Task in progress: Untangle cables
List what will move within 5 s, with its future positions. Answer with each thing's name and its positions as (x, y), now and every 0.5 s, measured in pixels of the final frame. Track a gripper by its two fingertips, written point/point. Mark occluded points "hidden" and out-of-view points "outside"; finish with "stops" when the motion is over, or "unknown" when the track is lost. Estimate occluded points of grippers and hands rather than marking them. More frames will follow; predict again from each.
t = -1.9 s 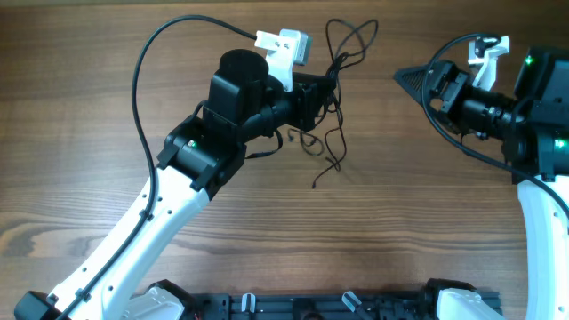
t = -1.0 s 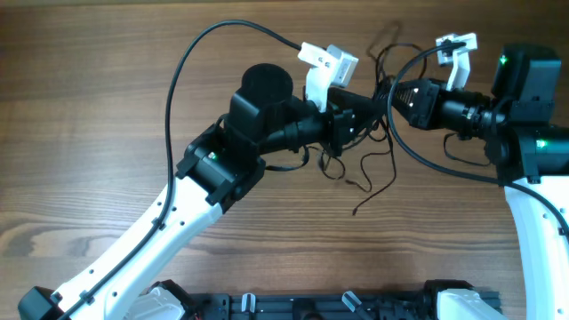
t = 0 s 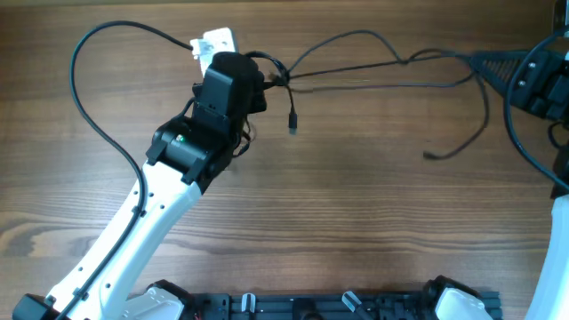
thick black USB cable: (271, 89) (318, 111) (344, 124) (348, 147) (373, 156) (392, 130) (392, 119) (388, 126) (386, 125) (384, 123) (380, 123)
thin black cable: (396, 84) (313, 111) (338, 133) (338, 160) (370, 168) (392, 125) (395, 112) (392, 119) (389, 119) (387, 117) (384, 117)
thin black cable: (311, 84) (304, 116) (333, 133) (336, 156) (361, 165) (374, 130) (378, 118) (378, 123) (375, 124) stops
robot's left gripper: (238, 71)/(238, 71) (308, 65)/(309, 65) (346, 90)/(346, 90) (354, 123)/(354, 123) (357, 116)/(375, 138) (333, 112)/(371, 118) (364, 117)/(390, 100) (368, 92)/(368, 92) (364, 99)/(377, 93) (376, 96)/(385, 92) (383, 97)/(383, 97)
robot's right gripper: (469, 58)/(469, 58) (483, 29)/(467, 43) (410, 61)/(438, 67) (377, 149)/(400, 102) (385, 128)/(385, 127) (400, 96)/(401, 96) (397, 78)/(397, 78) (390, 90)/(390, 90) (389, 93)/(389, 92) (393, 81)/(393, 81) (384, 81)/(384, 81)

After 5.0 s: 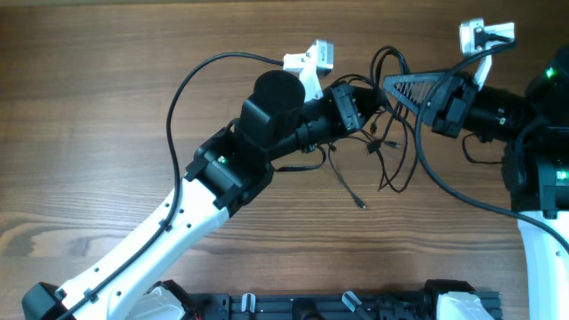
thick black USB cable: (380, 123) (354, 114) (357, 120) (346, 108) (311, 120) (311, 116) (342, 120) (300, 124) (272, 117) (316, 147) (343, 151)
thin black cable: (384, 117) (357, 102) (363, 102) (350, 90) (307, 102) (313, 98) (345, 111) (302, 107) (277, 102) (325, 138) (353, 139)
thin black cable: (372, 124) (347, 105) (347, 108) (331, 94) (292, 102) (302, 107) (333, 123) (293, 124) (269, 116) (307, 153) (327, 162)
robot's left gripper: (383, 97)/(383, 97) (347, 70)/(348, 70) (357, 74)/(357, 74) (318, 60)/(318, 60) (292, 55)/(292, 55) (300, 46)/(300, 46) (353, 65)/(353, 65) (286, 28)/(286, 28) (257, 29)/(257, 29) (348, 67)/(348, 67) (385, 73)/(391, 68)
robot's right gripper: (384, 81)/(384, 81) (376, 99)/(400, 86) (398, 89)/(431, 82) (440, 88)/(497, 93) (409, 110)/(459, 95) (368, 136)/(394, 95) (374, 93)/(408, 73) (411, 99)/(452, 105) (388, 85)/(415, 74) (372, 131)/(384, 84) (367, 113)/(367, 111)

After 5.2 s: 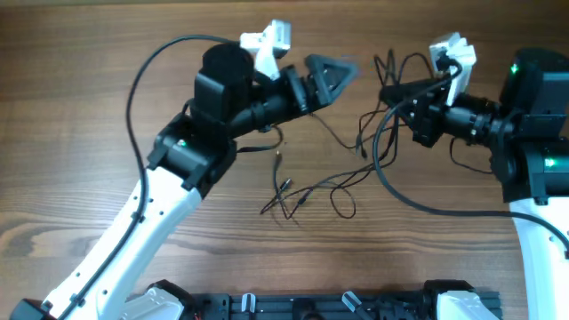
thick black USB cable: (347, 156) (351, 182) (352, 180) (353, 178) (375, 183) (401, 189) (401, 188) (391, 185) stops
thin black cable: (360, 142) (373, 160) (376, 155) (378, 151) (402, 136) (429, 118) (451, 105) (462, 100) (460, 96) (455, 86) (449, 76)
thin black cable: (333, 169) (342, 178) (345, 175) (347, 173) (352, 163) (358, 151) (361, 138) (363, 129) stops
robot's left gripper: (325, 85)/(356, 70) (229, 127)/(279, 133) (226, 127)/(277, 133) (226, 127)/(277, 133) (226, 127)/(277, 133) (226, 128)/(277, 134) (226, 128)/(277, 134) (234, 122)/(284, 126) (344, 115)/(375, 100) (373, 117)/(406, 101) (393, 113)/(407, 107)
robot's right gripper: (381, 92)/(381, 92) (388, 101)/(431, 101) (399, 105)/(444, 103) (389, 113)/(419, 102) (462, 13)/(463, 13) outside outside outside outside outside outside

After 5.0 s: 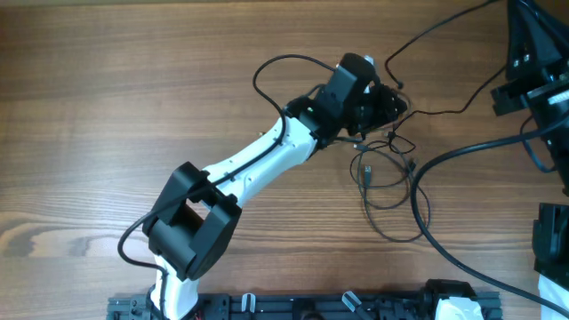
thick black USB cable: (391, 185) (386, 187) (382, 188) (373, 186) (351, 183) (345, 193) stops
thin black cable: (449, 76) (493, 122) (535, 210) (520, 219) (525, 218) stops
thin black cable: (365, 129) (352, 118) (340, 116) (323, 120) (282, 131) (277, 140) (298, 156) (369, 98) (490, 153) (514, 159) (516, 149)
robot's left gripper: (393, 113)/(407, 107) (311, 121)/(311, 121) (290, 130)/(290, 130) (290, 131)/(290, 131) (281, 48)/(281, 48) (293, 55)/(293, 55) (335, 98)/(335, 98) (299, 80)/(344, 99) (280, 83)/(330, 97) (275, 82)/(326, 95) (178, 117)/(233, 103)
robot's right gripper: outside outside outside outside (484, 48)/(504, 47) (336, 104)/(328, 54) (300, 84)/(300, 84) outside outside (525, 65)/(557, 87) (394, 129)/(433, 144)

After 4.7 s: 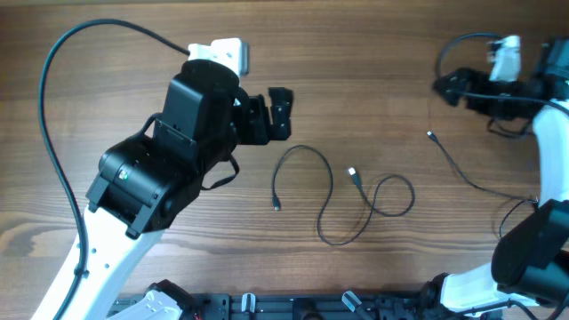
thick black USB cable: (344, 196) (344, 196) (339, 195) (322, 151) (456, 44) (490, 73) (491, 84) stops
thin black cable: (514, 156) (517, 144) stops
robot's left gripper: (238, 95)/(293, 96) (175, 117)/(229, 103) (174, 117)/(229, 103) (174, 117)/(229, 104) (174, 118)/(229, 104) (174, 118)/(229, 104) (174, 118)/(229, 104) (174, 118)/(229, 104) (171, 111)/(225, 97) (151, 147)/(194, 144) (151, 172)/(193, 166)
robot's right gripper: (436, 85)/(468, 95) (370, 159)/(412, 172) (340, 224)/(368, 237) (338, 126)/(338, 126) outside (496, 13)/(532, 33) (453, 56)/(498, 71) (444, 79)/(486, 98) stops

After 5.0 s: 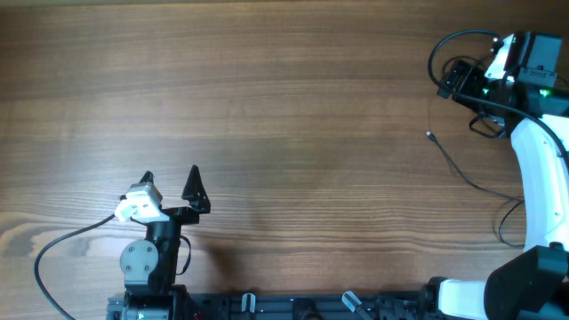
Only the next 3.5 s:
robot's right gripper: (443, 79)/(485, 99) (443, 79)/(485, 99) (449, 77)/(492, 97) (420, 123)/(464, 130) (413, 163)/(455, 170) (420, 160)/(467, 163) stops

